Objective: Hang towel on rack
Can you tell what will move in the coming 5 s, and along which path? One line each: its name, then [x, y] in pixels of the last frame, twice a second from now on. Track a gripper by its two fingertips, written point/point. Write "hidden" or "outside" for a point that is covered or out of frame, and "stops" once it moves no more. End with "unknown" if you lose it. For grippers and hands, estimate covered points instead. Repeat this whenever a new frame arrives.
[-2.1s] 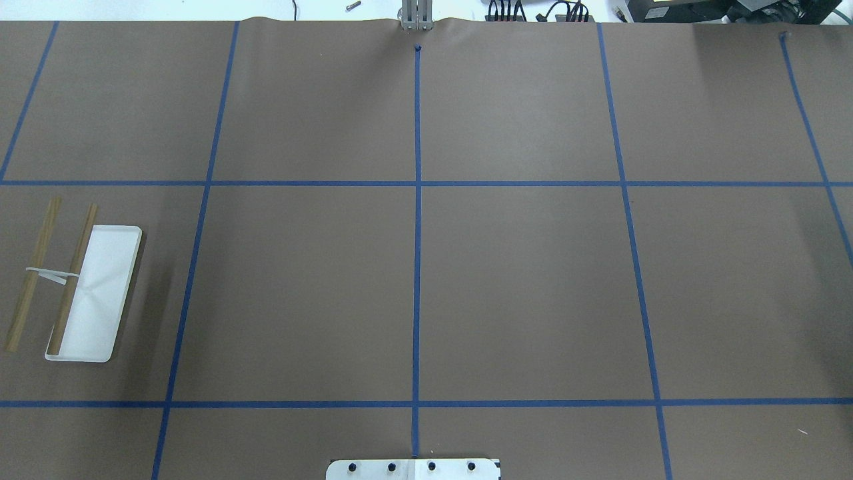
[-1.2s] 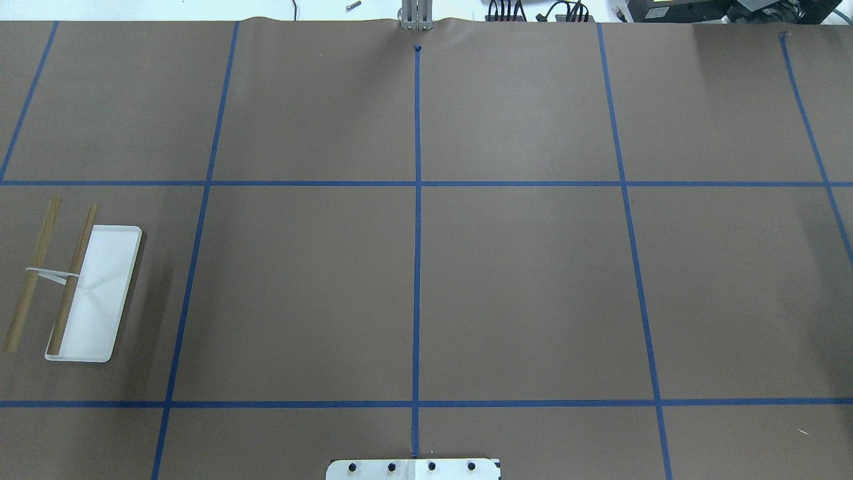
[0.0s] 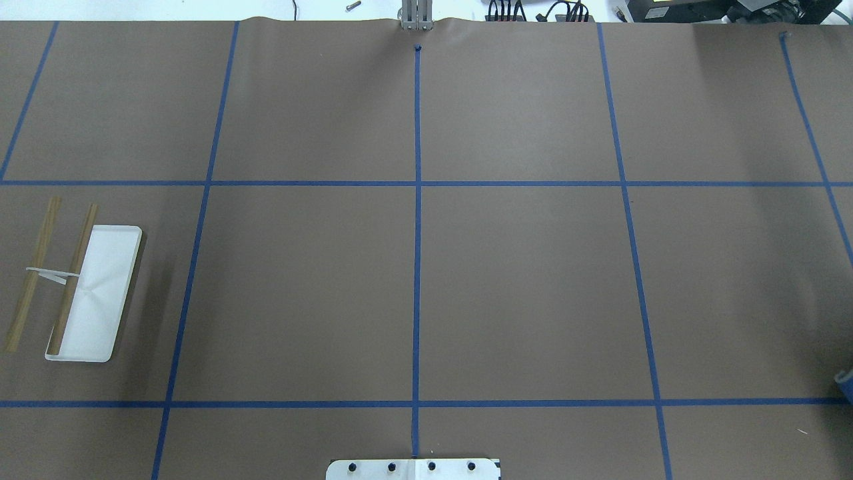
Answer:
blue and grey towel: [849, 384] [771, 254] [645, 178] [550, 150] [461, 112] [410, 106] [387, 113] [372, 118] [352, 117] [355, 113] [353, 109]
robot's left gripper: outside outside outside [76, 80]/[116, 48] [230, 111]/[267, 57] [283, 125]/[314, 64] [300, 117]/[320, 50] [311, 119]/[328, 52] [319, 125]/[335, 59] [328, 130]/[340, 74] [337, 107]/[338, 102]
robot's right gripper: outside [828, 191]/[829, 191] [695, 139]/[695, 139] [574, 91]/[575, 91] [469, 43]/[469, 44] [404, 37]/[404, 37] [377, 41]/[377, 41] [359, 45]/[359, 46] [343, 39]/[344, 39] stops

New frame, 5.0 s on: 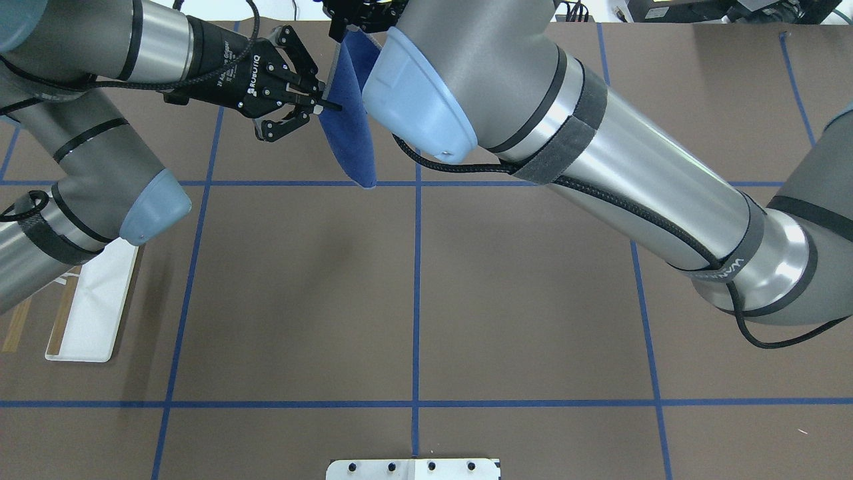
blue and grey towel: [353, 107] [350, 138] [341, 155] [307, 178] [234, 222] [155, 281] [103, 253] [73, 254] [69, 255] stops
robot's left gripper: [337, 108]/[339, 101] [337, 105]/[337, 104] [332, 108]/[333, 108] [268, 148]/[269, 148] [189, 210]/[190, 210] [122, 243]/[122, 243] [46, 215]/[46, 215] outside outside outside outside
robot's right gripper: [340, 34]/[341, 34] [343, 30]/[347, 32] [403, 50]/[459, 84] [538, 81]/[603, 116] [598, 97]/[662, 120] [628, 96]/[693, 114] [637, 99]/[702, 115] stops

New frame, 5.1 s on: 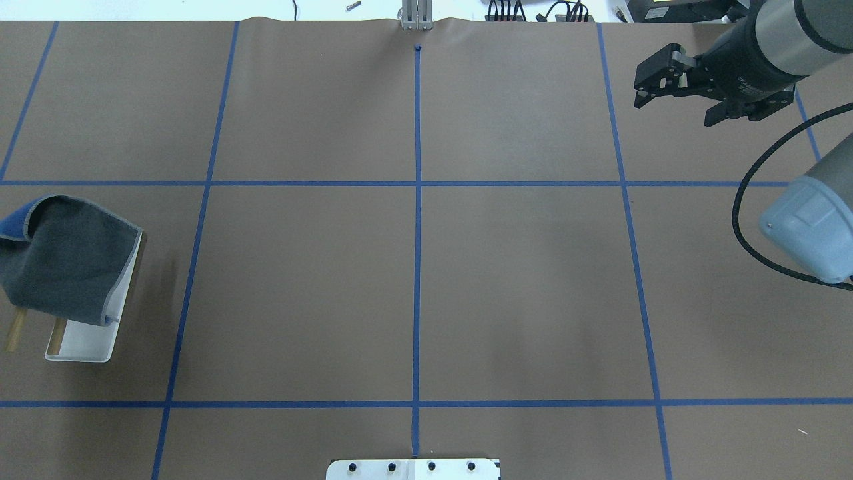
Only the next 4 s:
robot's right gripper: [640, 102]/[704, 118] [655, 105]/[720, 120] [719, 120]/[785, 122] [783, 154]/[847, 147] [827, 174]/outside outside outside stops

